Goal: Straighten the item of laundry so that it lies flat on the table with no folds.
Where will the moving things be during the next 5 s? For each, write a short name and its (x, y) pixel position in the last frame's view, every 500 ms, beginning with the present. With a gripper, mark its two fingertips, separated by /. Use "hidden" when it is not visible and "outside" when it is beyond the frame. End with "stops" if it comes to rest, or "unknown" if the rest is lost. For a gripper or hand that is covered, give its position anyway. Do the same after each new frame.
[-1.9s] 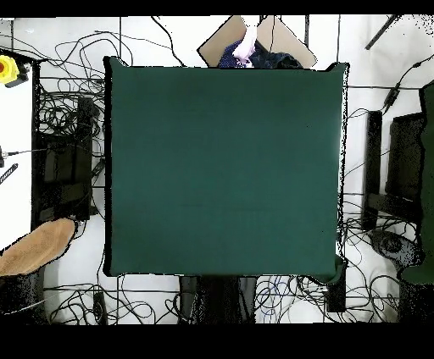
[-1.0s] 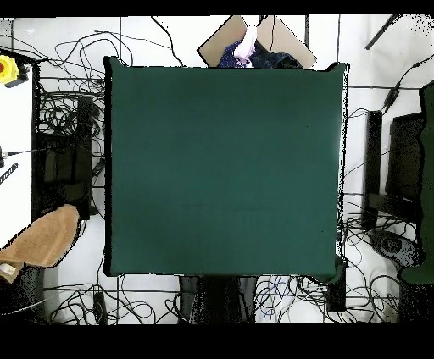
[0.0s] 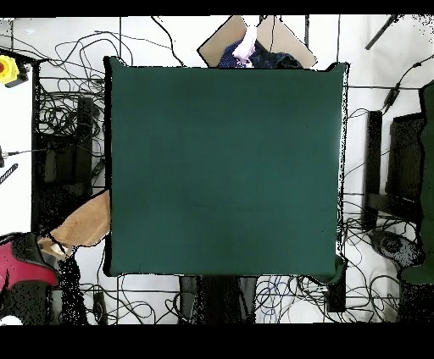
tan towel: (83, 222) (87, 222) (98, 219) (111, 217) (121, 216) (129, 215) (149, 210) (167, 206) (181, 204) (194, 201) (209, 196)
gripper: (39, 244)/(39, 244) (50, 245)/(50, 245) (78, 234)/(78, 234) (109, 227)/(109, 227) (146, 219)/(146, 219) (181, 208)/(181, 208) (205, 199)/(205, 199) (233, 194)/(233, 194) (247, 190)/(247, 190) (255, 187)/(255, 187) (270, 182)/(270, 182)

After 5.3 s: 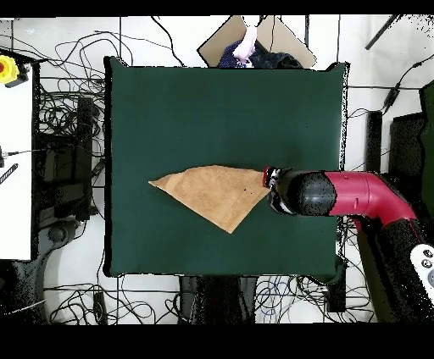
gripper: (277, 178)/(277, 178) (275, 174)/(288, 177) (271, 178)/(285, 181) (229, 186)/(243, 186) (189, 187)/(203, 185) (200, 195)/(214, 194) (212, 210)/(225, 210) (208, 214)/(221, 213) (208, 218)/(220, 218) (214, 218)/(226, 218) (216, 219)/(227, 219)

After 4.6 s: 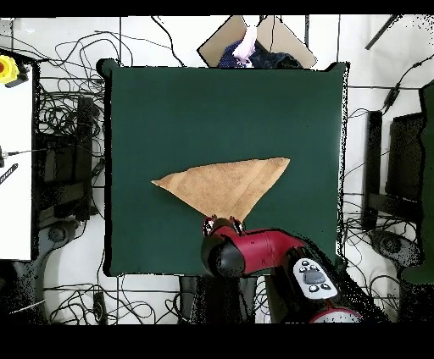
gripper: (215, 218)/(227, 218) (216, 220)/(228, 220) (214, 222)/(226, 222) (218, 224)/(229, 224) (221, 225)/(232, 225) stops

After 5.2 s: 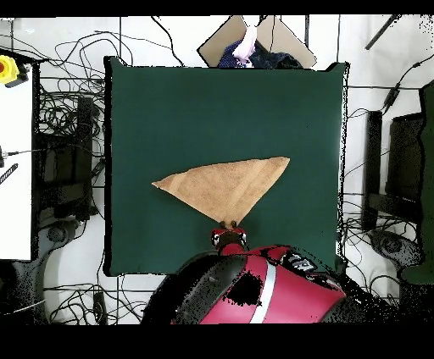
tan towel: (223, 188) (223, 188) (223, 187) (222, 186) (220, 186) (217, 187) (215, 187) (213, 184) (210, 173) (207, 158) (207, 143)
gripper: (222, 224)/(228, 224) (226, 226)/(226, 226) (224, 226)/(224, 226) (215, 214)/(215, 214) (202, 202)/(202, 202) (191, 196)/(191, 196) (186, 184)/(186, 184) (186, 162)/(186, 162) (190, 137)/(190, 137) (200, 115)/(200, 115) (195, 96)/(195, 96)

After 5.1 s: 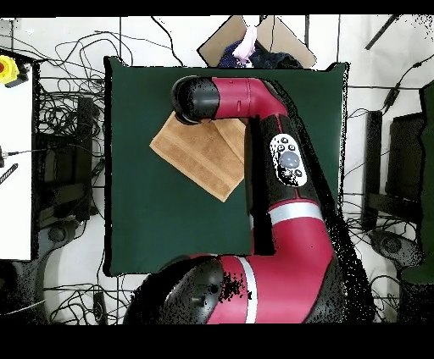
gripper: (192, 95)/(197, 96) (187, 91)/(200, 95) (184, 90)/(198, 93) (178, 103)/(192, 105) (166, 124)/(180, 125) (156, 146)/(169, 145) (163, 158)/(175, 157) (178, 160)/(191, 160) (191, 160)/(203, 160) (191, 163)/(202, 163) (190, 169)/(202, 170)

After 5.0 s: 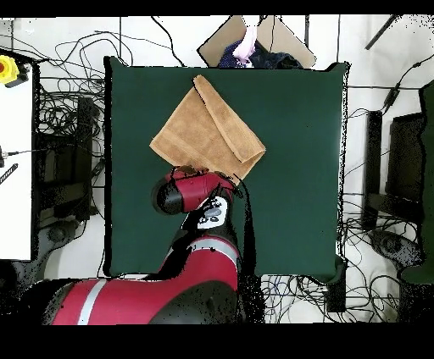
gripper: (190, 169)/(202, 170) (191, 167)/(202, 168) (192, 165)/(203, 167) (192, 164)/(203, 167) (196, 163)/(196, 163) stops

